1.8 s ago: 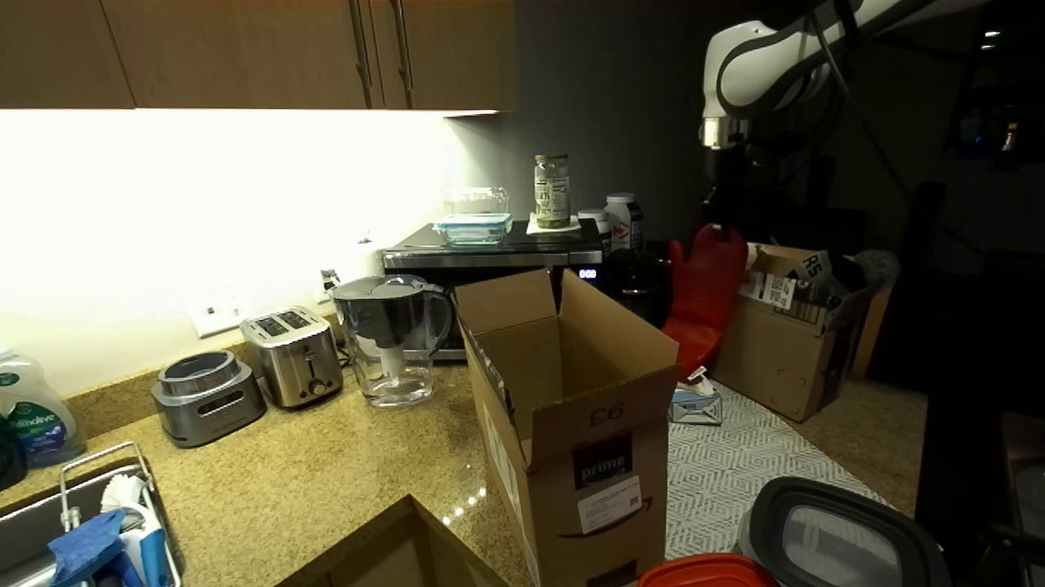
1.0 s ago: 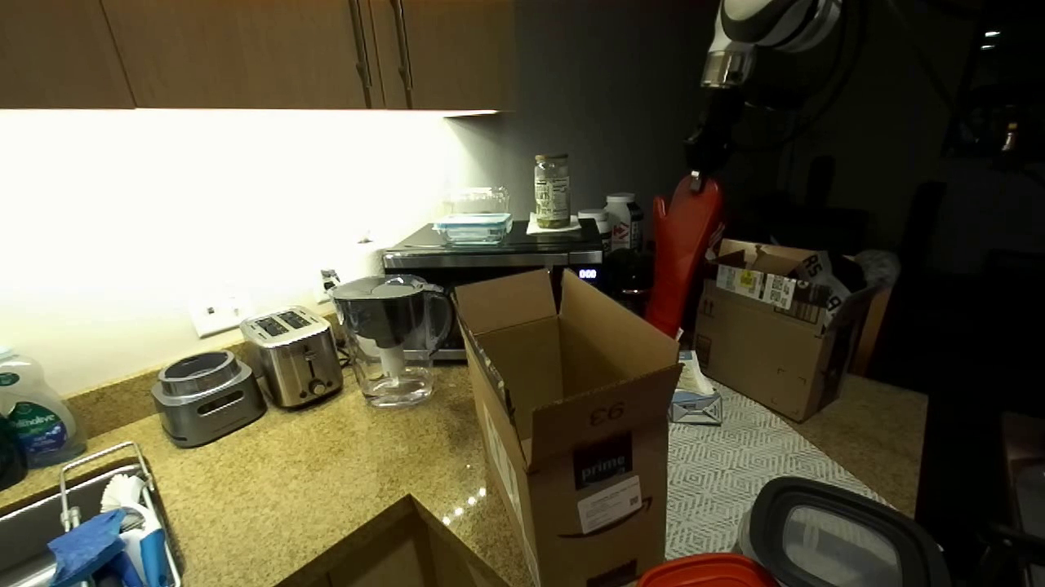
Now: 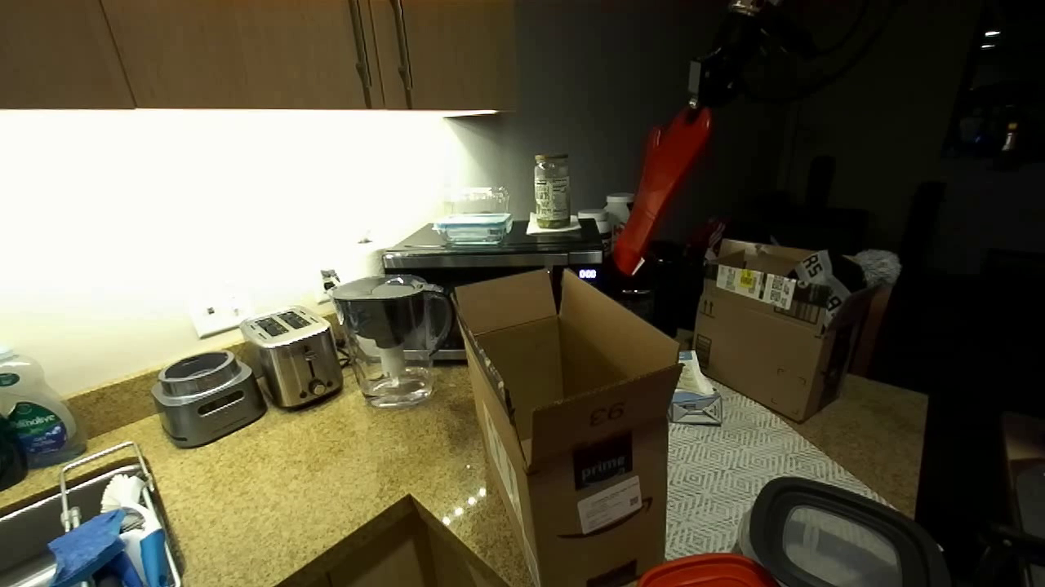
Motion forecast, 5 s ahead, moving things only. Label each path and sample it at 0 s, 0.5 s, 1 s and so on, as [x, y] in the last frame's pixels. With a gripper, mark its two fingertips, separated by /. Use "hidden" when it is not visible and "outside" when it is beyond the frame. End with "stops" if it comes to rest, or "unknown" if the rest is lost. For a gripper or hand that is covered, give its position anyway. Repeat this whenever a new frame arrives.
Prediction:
red oven mitt: [661, 184] [676, 171] [704, 173] [720, 170] [732, 169] [739, 171] [753, 173] [766, 176] [775, 178] [781, 179] [786, 180]
black robot gripper: [694, 119]/[687, 116] [707, 104]/[701, 101] [736, 104]/[731, 99] [756, 99]/[752, 94] [769, 97]/[765, 92] [775, 98]/[772, 93] [789, 99]/[786, 94] [802, 101]/[800, 94] [811, 101]/[810, 95] [817, 101]/[815, 95] [825, 102]/[823, 95]

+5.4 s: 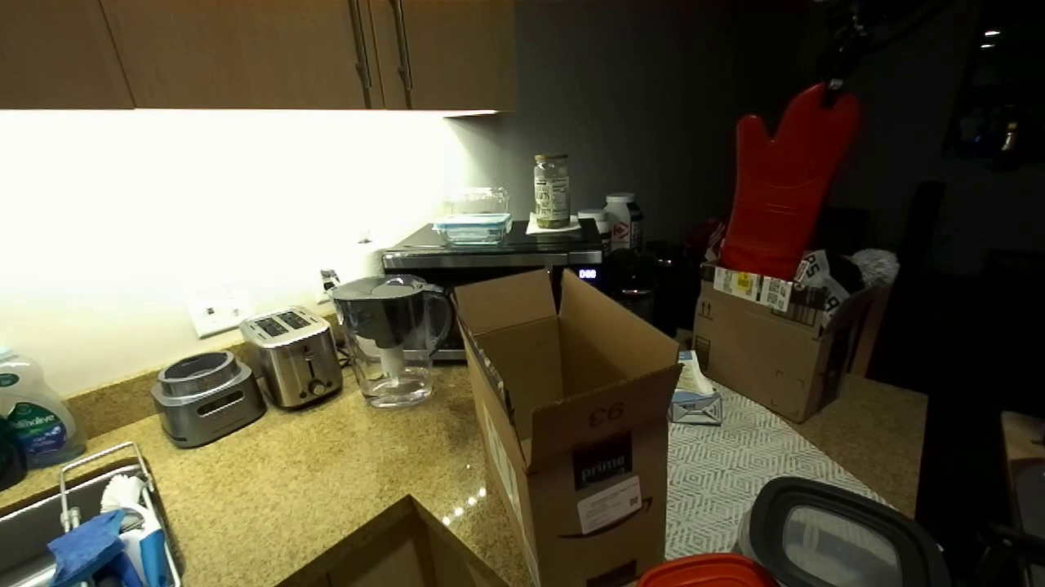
red oven mitt: [789, 183] [802, 184] [807, 184] [793, 192] [789, 204] [776, 220] [765, 238] [757, 257] [755, 273] [753, 286] [755, 294]
black robot gripper: [828, 106]/[826, 99] [842, 109]/[840, 103] [846, 108]/[844, 101] [827, 118]/[826, 112] [820, 130]/[818, 124] [807, 151]/[806, 145] [794, 172]/[792, 165] [784, 192]/[783, 185] [781, 209]/[779, 203] [777, 224]/[776, 218] [779, 236]/[778, 229]

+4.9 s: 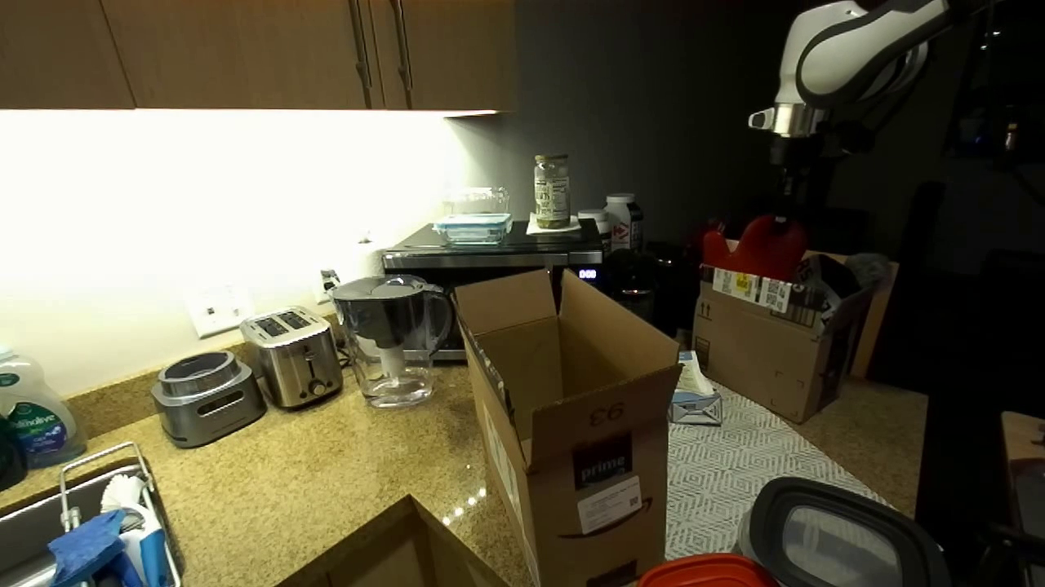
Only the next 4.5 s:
black robot gripper: [779, 235]/[777, 228] [782, 242]/[780, 233] [779, 239]/[781, 226] [775, 223]/[786, 211] [787, 202]/[802, 193] [788, 216]/[802, 205] [766, 243]/[781, 230] [744, 270]/[760, 254] [706, 281]/[725, 265] [696, 283]/[716, 267]

